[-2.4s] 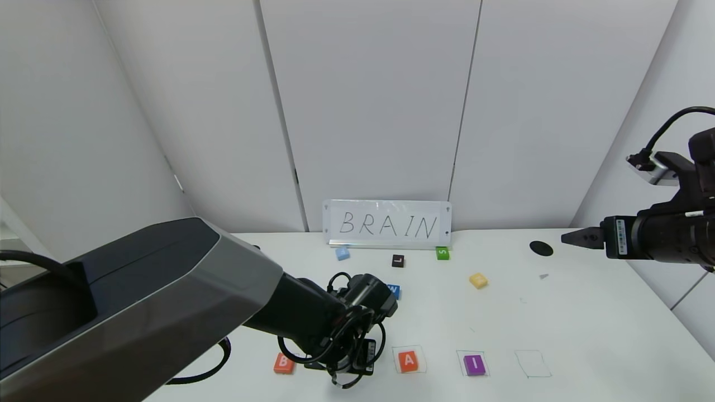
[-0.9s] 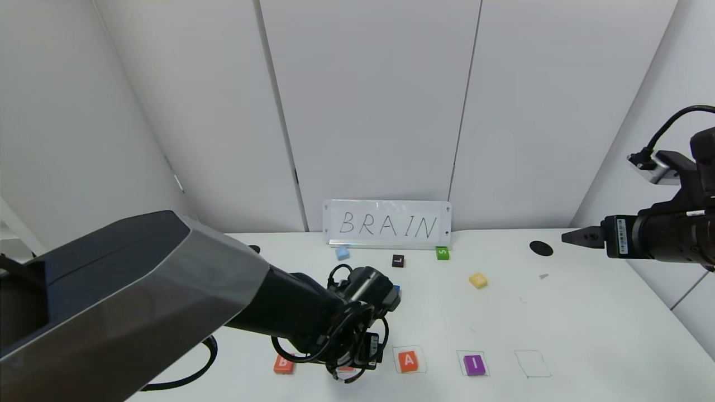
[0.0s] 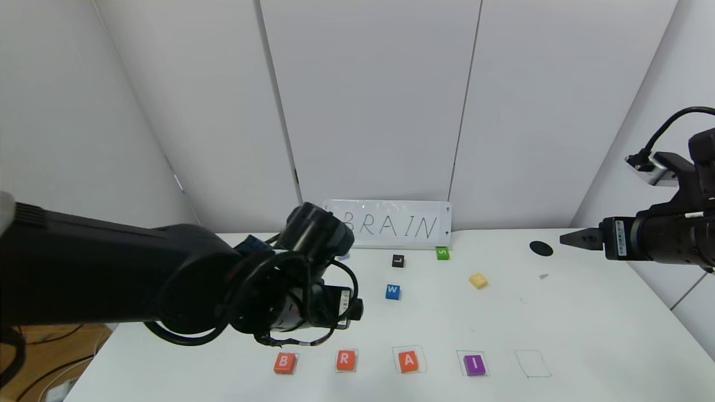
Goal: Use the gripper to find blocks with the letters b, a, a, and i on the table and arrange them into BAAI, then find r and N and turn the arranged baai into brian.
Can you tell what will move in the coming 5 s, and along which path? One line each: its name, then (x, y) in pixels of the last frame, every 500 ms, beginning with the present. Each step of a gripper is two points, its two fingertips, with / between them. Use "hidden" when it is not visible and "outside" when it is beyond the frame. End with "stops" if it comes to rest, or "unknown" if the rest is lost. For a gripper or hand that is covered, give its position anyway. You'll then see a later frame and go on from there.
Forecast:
robot's left gripper: (300, 305)/(357, 310) (274, 270)/(332, 278) (254, 265)/(306, 274) (240, 261)/(292, 269) (241, 263)/(293, 270) (238, 261)/(290, 268) (236, 260)/(288, 266) stops
robot's right gripper: (568, 244)/(629, 247) (566, 246)/(628, 248) (563, 248)/(624, 250) (557, 249)/(617, 252) (550, 233)/(613, 241) (527, 223)/(587, 235) (486, 234)/(536, 256) (469, 253)/(512, 280) (467, 259)/(505, 288) (467, 267)/(505, 296) (465, 272)/(503, 300)

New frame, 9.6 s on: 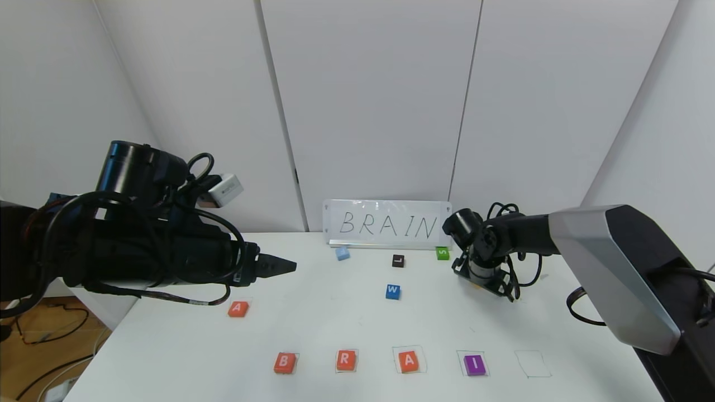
robot's right gripper: (461, 278)/(500, 298) (463, 277)/(502, 298) (458, 270)/(496, 293) (454, 264)/(491, 290) (460, 271)/(496, 300) (466, 268)/(502, 297) (464, 268)/(500, 296) (466, 273)/(504, 297) (466, 276)/(505, 300) stops

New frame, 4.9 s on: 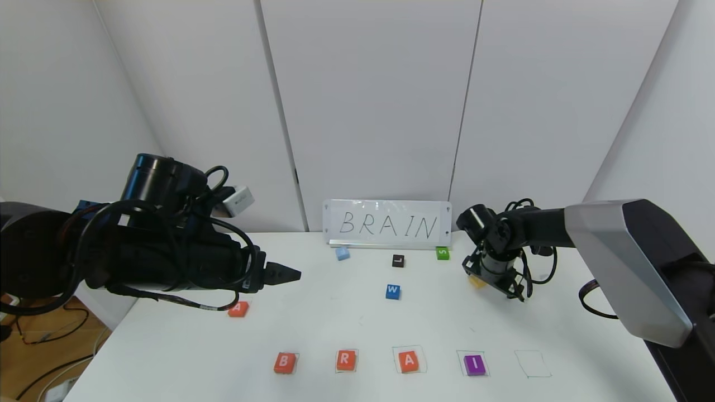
yellow N block: (478, 280) (478, 280) (483, 284) (487, 287) (488, 287) (498, 284) (509, 284) (516, 294) (523, 314) (530, 335) (536, 352)
robot's right gripper: (470, 277)/(508, 301) (471, 280)/(510, 304) (476, 284)/(500, 299) (481, 288)/(493, 295) (483, 287)/(495, 294) (494, 284)/(507, 290) (506, 287)/(521, 292) (508, 295)/(523, 299) (520, 320)/(536, 322) (527, 343)/(542, 343) (539, 368)/(555, 367)

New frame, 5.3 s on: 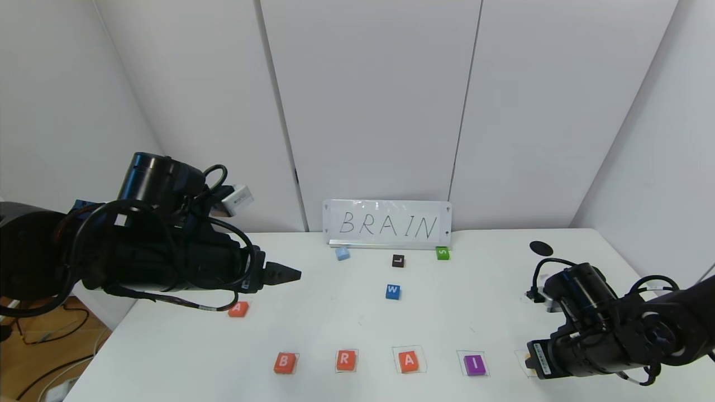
robot's right gripper: (536, 373)/(552, 372) (536, 376)/(552, 375) (538, 377)/(554, 375) (536, 376)/(551, 375) (536, 378)/(551, 376) (536, 379)/(550, 377) (534, 378)/(549, 376) (529, 379)/(555, 376) (521, 380)/(562, 375) (519, 377)/(565, 372) (519, 373)/(568, 368)

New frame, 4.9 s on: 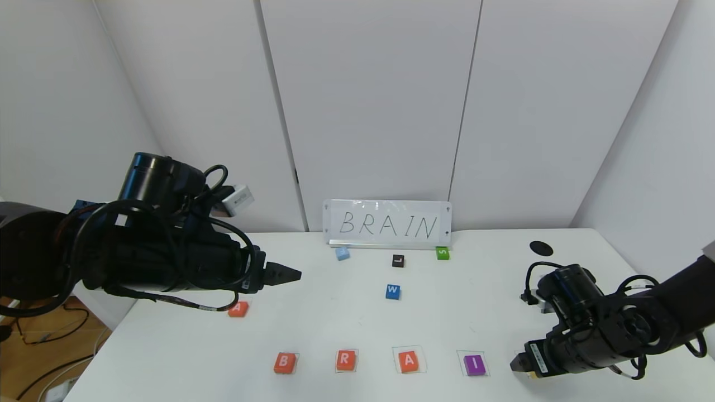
robot's left gripper: (250, 270)/(298, 277) (249, 270)/(298, 277) (249, 269)/(297, 276) (240, 257)/(290, 265) (208, 254)/(264, 264) (117, 273)/(188, 291) outside/(29, 381) outside stops
robot's right gripper: (519, 375)/(567, 370) (520, 366)/(570, 361) (528, 355)/(580, 350) (544, 347)/(601, 341) (579, 321)/(644, 315) (680, 312)/outside outside stops

